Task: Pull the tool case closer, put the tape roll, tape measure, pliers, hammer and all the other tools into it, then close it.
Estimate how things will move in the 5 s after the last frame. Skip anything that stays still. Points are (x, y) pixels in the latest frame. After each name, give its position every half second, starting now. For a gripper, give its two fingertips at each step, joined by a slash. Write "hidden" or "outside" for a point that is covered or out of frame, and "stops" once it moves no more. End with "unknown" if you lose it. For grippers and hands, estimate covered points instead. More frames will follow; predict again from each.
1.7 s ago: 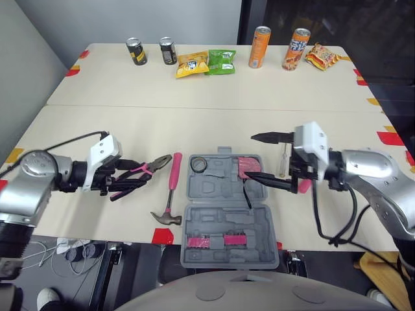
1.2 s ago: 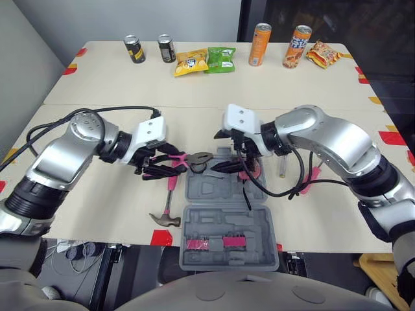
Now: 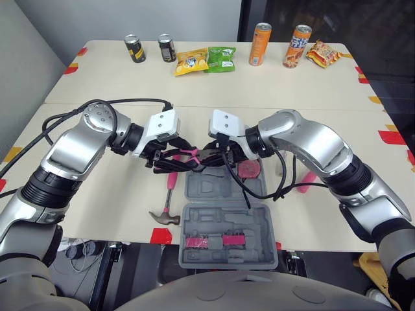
pink and black pliers: (187, 159) (215, 169) (243, 179) (228, 181) (218, 180) (215, 183) (214, 185) (213, 186) stops
left gripper: (195, 151)/(195, 167) (167, 160)/(166, 185) (139, 169)/(137, 203) (131, 171)/(132, 205) (132, 173)/(132, 207) (135, 175)/(134, 210) (138, 176)/(137, 211) (142, 176)/(142, 211) (144, 175)/(147, 206) (145, 170)/(154, 194) (135, 177)/(148, 196)
right gripper: (202, 151)/(200, 162) (230, 162)/(228, 174) (257, 173)/(255, 185) (241, 175)/(239, 186) (230, 174)/(229, 184) (224, 172)/(222, 188) (218, 170)/(217, 185) (214, 176)/(214, 178) (215, 177)/(215, 179) (219, 176)/(219, 179) (261, 173)/(257, 181)

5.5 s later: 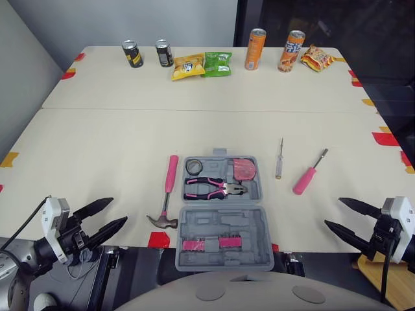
pink and black pliers: (213, 189) (214, 189) (215, 188) (214, 187) (212, 187) (212, 180) (212, 171) (212, 165) (210, 161) stops
gray tool case: (224, 213) (225, 213) (225, 213) (224, 212) (224, 212) (223, 204) (221, 194) (220, 186) (218, 182) stops
left gripper: (114, 198)/(128, 217) (147, 197)/(152, 205) (171, 197)/(171, 200) (180, 200)/(180, 203) (185, 202)/(185, 204) (187, 194)/(187, 195) (188, 183)/(188, 185) (188, 175)/(188, 177) (186, 171)/(186, 173) (185, 169)/(185, 171) (180, 168)/(180, 170)
right gripper: (338, 199)/(324, 220) (298, 197)/(293, 207) (273, 197)/(273, 199) (271, 200)/(271, 202) (260, 200)/(260, 202) (256, 193)/(256, 195) (254, 184)/(254, 186) (252, 177)/(252, 179) (249, 173)/(249, 175) (247, 171)/(247, 172) (255, 169)/(255, 172)

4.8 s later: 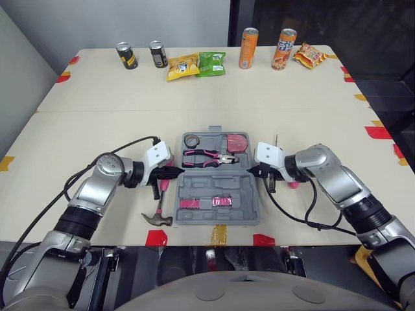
clear tester screwdriver: (276, 155) (282, 158) (283, 159) (283, 160) (283, 159) (282, 159) (283, 159) (283, 157) (275, 154) (283, 179) (283, 191)
left gripper: (185, 170)/(185, 172) (172, 165)/(172, 167) (130, 181)/(140, 191) (118, 183)/(131, 202) (150, 165)/(159, 191) (178, 150)/(183, 183) (184, 152)/(189, 186) (185, 149)/(192, 185) (174, 153)/(181, 188) (166, 167)/(166, 204) (168, 171)/(166, 210)
right gripper: (247, 170)/(247, 172) (267, 169)/(267, 172) (317, 182)/(306, 197) (336, 181)/(320, 203) (311, 157)/(295, 179) (291, 138)/(275, 159) (291, 137)/(276, 153) (286, 148)/(274, 159) (278, 156)/(273, 160) (287, 190)/(283, 192) (287, 200)/(283, 203)

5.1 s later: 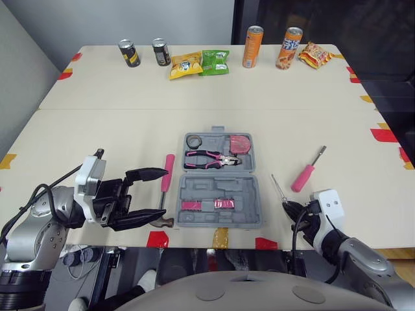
clear tester screwdriver: (282, 192) (284, 200) (284, 202) (285, 203) (287, 205) (292, 207) (290, 185) (289, 168) (287, 181) (286, 191) (285, 193)
left gripper: (169, 172)/(167, 211) (169, 173)/(166, 212) (167, 177)/(165, 217) (166, 180)/(165, 221) (166, 182)/(167, 223) (167, 182)/(169, 224) (169, 179)/(171, 219) (169, 170)/(171, 209) (170, 169)/(170, 207) (169, 168)/(169, 206) (167, 171)/(162, 211)
right gripper: (287, 201)/(282, 203) (296, 191)/(295, 215) (286, 188)/(302, 210) (280, 192)/(300, 204) (283, 198)/(295, 204) (289, 201)/(294, 203) (284, 180)/(287, 187) (289, 167)/(287, 171) (289, 182)/(286, 185) (290, 194)/(283, 197) (292, 196)/(274, 206)

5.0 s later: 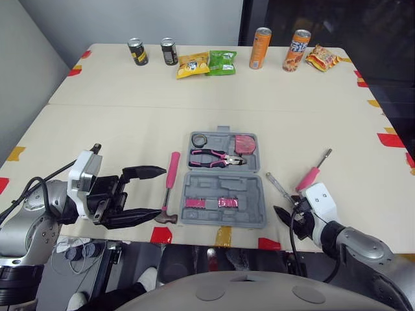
clear tester screwdriver: (285, 193) (272, 187) (259, 181) (245, 174) (222, 180) (213, 181) (211, 180) (213, 176) stops
left gripper: (167, 171)/(162, 211) (155, 172)/(152, 211) (144, 174)/(142, 211) (133, 175)/(132, 211) (130, 175)/(128, 212) (130, 176)/(128, 213) (130, 178)/(128, 214) (131, 179)/(129, 216) (129, 176)/(130, 211) (129, 179)/(132, 212) (130, 164)/(143, 183)
right gripper: (292, 196)/(274, 206) (278, 188)/(266, 197) (265, 180)/(258, 188) (251, 172)/(250, 179) (223, 177)/(222, 183) (212, 178)/(212, 183) (209, 177)/(208, 182) (206, 163)/(202, 181) (200, 172)/(200, 174) (205, 174)/(206, 177) (223, 159)/(224, 161)

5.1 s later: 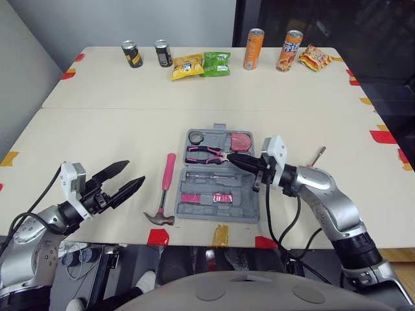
pink-handled hammer: (164, 191) (165, 191) (166, 191) (166, 191) (166, 191) (167, 191) (167, 191) (166, 189) (154, 176) (143, 163) (143, 163)
left gripper: (130, 161)/(145, 176) (125, 171)/(139, 188) (120, 180)/(135, 197) (129, 168)/(144, 185) (145, 157)/(160, 173) (147, 176)/(164, 186) (149, 195)/(169, 198) (157, 192)/(167, 195) (151, 179)/(156, 181) (129, 166)/(140, 168) (110, 162)/(132, 167)
right gripper: (227, 155)/(228, 158) (273, 169)/(267, 181) (316, 183)/(303, 204) (327, 184)/(312, 206) (307, 166)/(297, 192) (286, 158)/(283, 191) (264, 150)/(269, 189) (259, 148)/(265, 189) (250, 147)/(257, 189) (243, 145)/(248, 187) (244, 144)/(248, 185)

